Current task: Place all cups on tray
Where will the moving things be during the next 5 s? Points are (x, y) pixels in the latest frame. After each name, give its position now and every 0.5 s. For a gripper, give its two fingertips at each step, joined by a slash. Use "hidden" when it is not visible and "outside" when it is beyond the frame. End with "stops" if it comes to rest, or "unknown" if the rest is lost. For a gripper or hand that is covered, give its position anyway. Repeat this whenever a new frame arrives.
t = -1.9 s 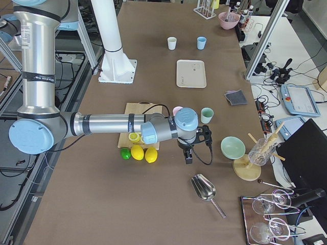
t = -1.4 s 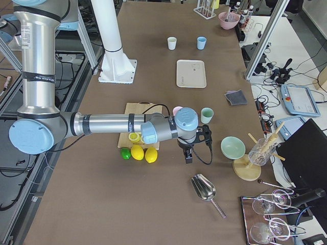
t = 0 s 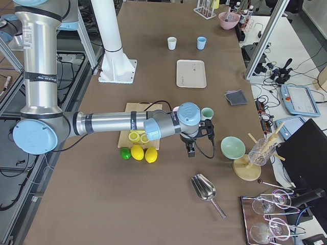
pink cup: (178, 114) (178, 114) (178, 114) (178, 114) (180, 110) (182, 104) (188, 86) (190, 78) stops
cream cup: (172, 43) (172, 43) (172, 43) (172, 43) (172, 43) (172, 43) (172, 43) (173, 45) (175, 46) (178, 48) (182, 52)
robot's left gripper: (184, 0)/(181, 3) (185, 0)/(182, 3) (184, 7)/(182, 9) (184, 8)/(182, 10) (184, 8)/(183, 10) (181, 15)/(180, 17) (176, 25)/(175, 28) (174, 34)/(173, 37) (174, 41)/(173, 43) (177, 44)/(177, 44) (184, 51)/(184, 51)
robot's right gripper: (187, 136)/(190, 153) (185, 125)/(188, 140) (182, 112)/(184, 126) (179, 109)/(182, 121) (179, 115)/(180, 123) (182, 111)/(182, 112) (190, 88)/(191, 89) (191, 80)/(191, 80) (190, 80)/(190, 80) (189, 80)/(189, 80) (192, 75)/(192, 81)

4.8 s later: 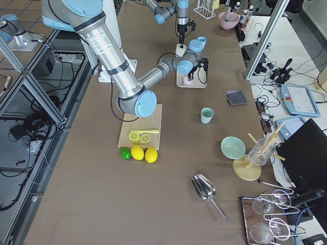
cream cup: (180, 51) (184, 56) (188, 61) stops
green cup: (207, 115) (207, 115) (207, 115) (207, 115) (207, 114) (208, 104) (209, 94) (205, 85) (203, 80) stops
blue cup: (201, 43) (201, 43) (201, 43) (201, 43) (201, 43) (201, 43) (201, 43) (201, 43) (202, 44) (204, 45) (201, 53)
robot's left gripper: (181, 48)/(181, 48) (188, 55)/(188, 56) (191, 57)/(191, 59) (194, 52)/(194, 57) (195, 52)/(195, 57) (204, 40)/(204, 45) (208, 30)/(207, 36) (204, 34)/(202, 39) (201, 38)/(200, 41) (205, 41)/(205, 41) (200, 52)/(200, 52)
robot's right gripper: (189, 78)/(189, 80) (200, 76)/(201, 87) (212, 96)/(214, 108) (213, 110)/(215, 122) (207, 115)/(208, 126) (207, 118)/(207, 120) (211, 99)/(211, 100) (204, 86)/(204, 86) (202, 81)/(202, 82) (202, 79)/(202, 79) (204, 75)/(204, 82)

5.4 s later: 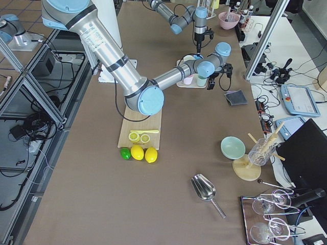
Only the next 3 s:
robot's left gripper: (197, 55)/(197, 56) (204, 42)/(204, 47) (207, 21)/(205, 26) (201, 4)/(197, 9) (194, 3)/(190, 7) (192, 2)/(188, 6) (190, 2)/(187, 6)
robot's right gripper: (208, 78)/(208, 89) (212, 86)/(212, 97) (216, 109)/(218, 123) (213, 136)/(217, 152) (207, 153)/(210, 170) (203, 157)/(206, 175) (199, 150)/(202, 168)

